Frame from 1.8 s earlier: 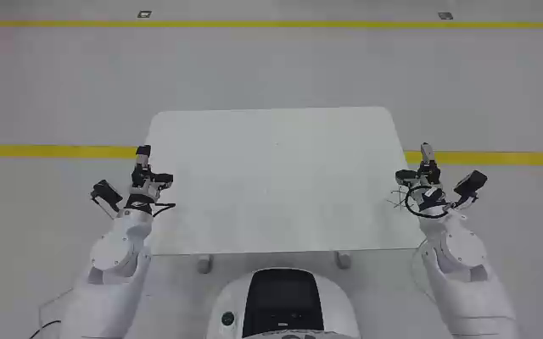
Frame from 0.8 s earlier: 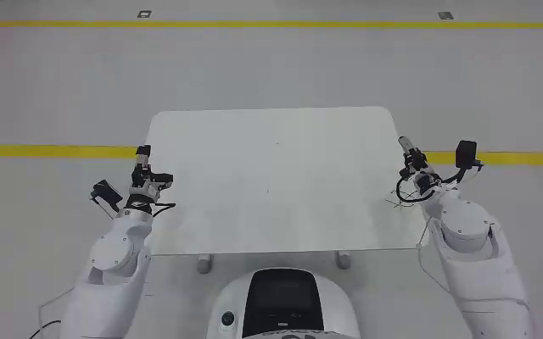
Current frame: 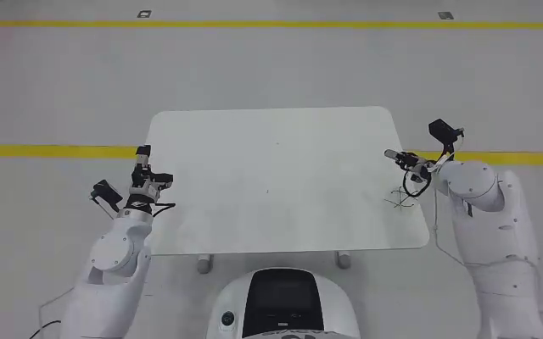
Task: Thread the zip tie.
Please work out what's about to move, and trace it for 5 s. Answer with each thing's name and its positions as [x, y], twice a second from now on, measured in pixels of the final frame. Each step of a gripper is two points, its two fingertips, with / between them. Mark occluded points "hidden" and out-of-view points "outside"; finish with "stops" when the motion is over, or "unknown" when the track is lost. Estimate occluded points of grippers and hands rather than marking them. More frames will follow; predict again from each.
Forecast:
robot's right gripper: [383, 151]/[416, 172] [384, 155]/[424, 173] [374, 165]/[419, 179] [382, 167]/[428, 181] [385, 164]/[432, 180] [385, 167]/[428, 188] [388, 167]/[430, 190] [385, 173]/[425, 197] [385, 175]/[425, 198] [387, 181]/[429, 204] [395, 186]/[416, 199]

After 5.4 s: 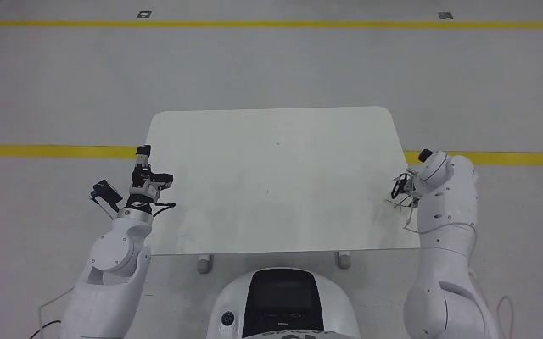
black zip tie: [405, 199] [405, 199] [405, 199] [406, 198] [407, 196] [399, 189] [387, 183] [356, 176] [341, 170] [337, 168] [335, 171]
robot's left gripper: [165, 176]/[145, 146] [165, 176]/[145, 146] [165, 176]/[145, 146] [165, 176]/[145, 146] [165, 176]/[145, 146] [165, 176]/[145, 146] [165, 176]/[145, 146] [165, 176]/[145, 146] [185, 176]/[168, 147] [218, 184]/[210, 157] [273, 203]/[281, 184]
robot's right gripper: [396, 189]/[414, 201] [396, 191]/[411, 201] [395, 191]/[409, 200] [402, 197]/[403, 197] [410, 194]/[410, 194] [398, 183]/[398, 184] [383, 181]/[384, 181] [343, 174]/[343, 174] [340, 168]/[340, 168] [335, 167]/[335, 167] [331, 171]/[331, 172]

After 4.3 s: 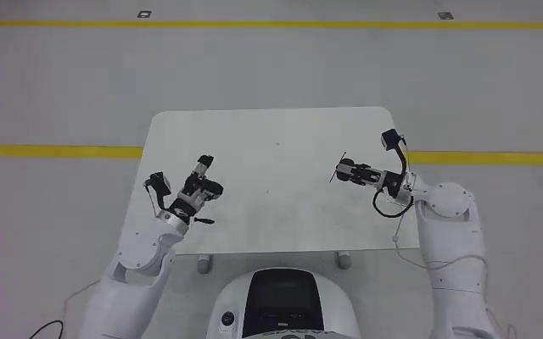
black zip tie: [338, 167] [336, 169] [334, 172] [333, 175] [333, 176] [333, 185] [333, 185] [333, 186] [330, 195] [330, 197] [330, 199]
robot's left gripper: [216, 185]/[208, 157] [251, 195]/[252, 172] [275, 203]/[283, 185] [330, 228]/[351, 217] [329, 227]/[350, 214] [318, 216]/[335, 199] stops
robot's right gripper: [335, 167]/[335, 167] [332, 169]/[332, 169] [331, 172]/[331, 172] [329, 174]/[329, 174] [330, 173]/[330, 173] [331, 183]/[331, 183] [331, 183]/[331, 183] [330, 184]/[330, 185] [329, 197]/[329, 197] stops

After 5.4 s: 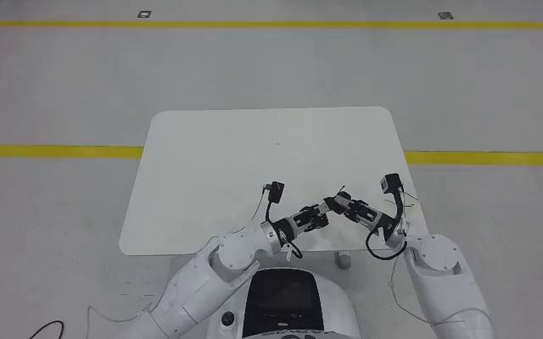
black zip tie: [333, 199] [334, 200] [332, 201] [332, 203] [329, 210] [323, 220] [326, 225] [328, 229] stops
robot's left gripper: [322, 214]/[334, 202] [330, 210]/[334, 205] [331, 208]/[331, 208] [330, 209]/[330, 209] [330, 212]/[330, 211] [317, 230]/[318, 230] [322, 237]/[322, 237] stops
robot's right gripper: [332, 197]/[332, 197] [332, 198]/[332, 198] [333, 197]/[333, 198] [362, 191]/[354, 203] [372, 183]/[361, 201] [358, 190]/[344, 216] [353, 193]/[334, 219] [347, 202]/[331, 227] [352, 210]/[332, 232] [347, 215]/[339, 223] [347, 216]/[343, 220]

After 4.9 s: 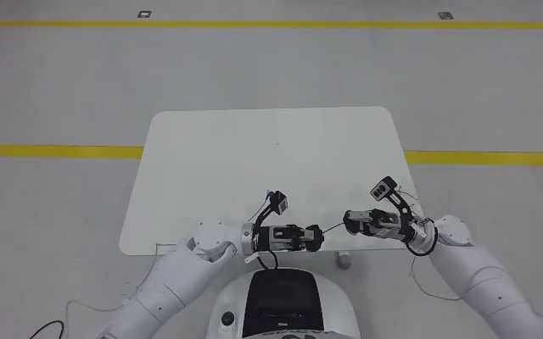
black zip tie: [329, 230] [330, 229] [332, 228] [333, 227] [334, 225] [336, 220] [335, 220] [339, 218] [337, 218] [334, 218] [334, 223]
robot's left gripper: [323, 237]/[323, 237] [323, 237]/[323, 237] [323, 237]/[323, 237] [323, 237]/[323, 237] [323, 237]/[323, 236] [317, 245]/[318, 227] [323, 246]/[327, 226] [332, 240]/[339, 219] [336, 233]/[343, 211] [336, 234]/[343, 212] [338, 232]/[344, 218]
robot's right gripper: [348, 214]/[342, 220] [346, 219]/[344, 221] [348, 219]/[345, 222] [347, 219]/[347, 220] [347, 219]/[346, 220] [350, 212]/[349, 213] [349, 213]/[348, 213] [351, 213]/[350, 214] [345, 210]/[345, 211] [338, 212]/[338, 213] [336, 222]/[336, 222]

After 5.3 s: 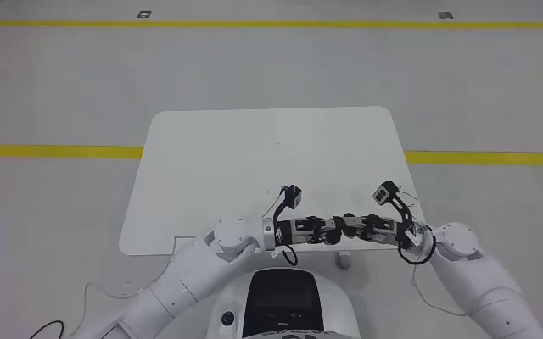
black zip tie: [338, 225] [339, 225] [339, 226] [340, 227] [339, 229] [339, 231] [337, 233] [333, 228] [335, 221] [335, 214] [334, 212]
robot's left gripper: [340, 231]/[344, 223] [341, 229]/[343, 225] [342, 228]/[343, 225] [343, 227]/[343, 226] [342, 228]/[342, 228] [341, 232]/[341, 232] [338, 230]/[338, 230] [334, 226]/[334, 226] [337, 224]/[337, 224] [336, 210]/[336, 210] [336, 210]/[336, 210]
robot's right gripper: [340, 222]/[340, 222] [341, 223]/[341, 224] [341, 225]/[341, 226] [342, 226]/[342, 227] [341, 226]/[341, 227] [365, 196]/[346, 221] [365, 194]/[345, 221] [365, 194]/[345, 221] [365, 194]/[345, 221] [365, 194]/[345, 221] [373, 193]/[385, 215]

